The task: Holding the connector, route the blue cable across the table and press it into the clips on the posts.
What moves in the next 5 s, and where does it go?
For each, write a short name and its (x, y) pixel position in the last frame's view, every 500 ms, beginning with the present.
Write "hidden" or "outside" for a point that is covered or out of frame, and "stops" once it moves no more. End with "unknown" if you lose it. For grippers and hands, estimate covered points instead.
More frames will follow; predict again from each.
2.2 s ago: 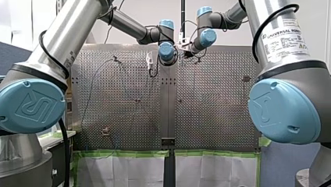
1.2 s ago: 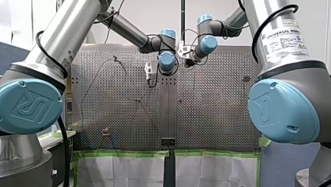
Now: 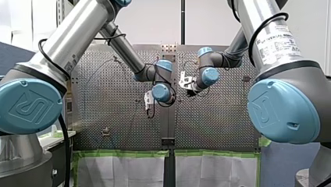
blue cable: (129, 95) (131, 96) (133, 97) (134, 97) (135, 97) (136, 97) (137, 97) (138, 96) (138, 95) stops
robot's left gripper: (171, 98) (175, 101) (172, 96) (173, 99) (176, 102) (173, 102) (171, 100) (171, 100) (175, 97) (182, 99) (197, 100)
robot's right gripper: (189, 93) (193, 100) (197, 101) (198, 99) (199, 99) (200, 100) (204, 98) (204, 98) (206, 98) (210, 93) (213, 94)

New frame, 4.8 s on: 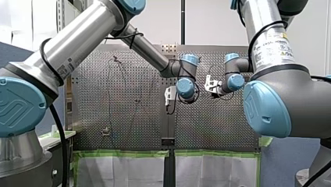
robot's left gripper: (191, 97) (198, 104) (198, 100) (194, 102) (198, 97) (199, 98) (197, 98) (195, 83) (197, 75) (195, 67) (191, 63)
robot's right gripper: (213, 94) (213, 95) (214, 95) (213, 95) (214, 95) (214, 94) (214, 93) (213, 73) (214, 58) (212, 55) (212, 55)

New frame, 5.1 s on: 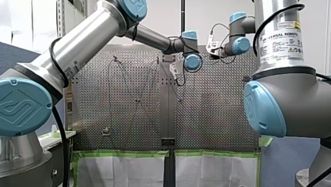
robot's left gripper: (190, 62) (190, 66) (191, 67) (192, 70) (196, 65) (194, 56) (188, 46) (184, 47) (183, 68) (181, 76) (177, 83)

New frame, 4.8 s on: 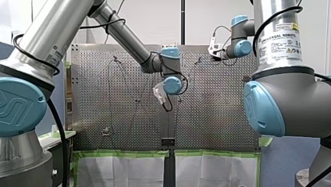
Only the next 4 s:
robot's left gripper: (179, 81) (175, 88) (170, 94) (165, 100) (158, 105) (151, 112) stops

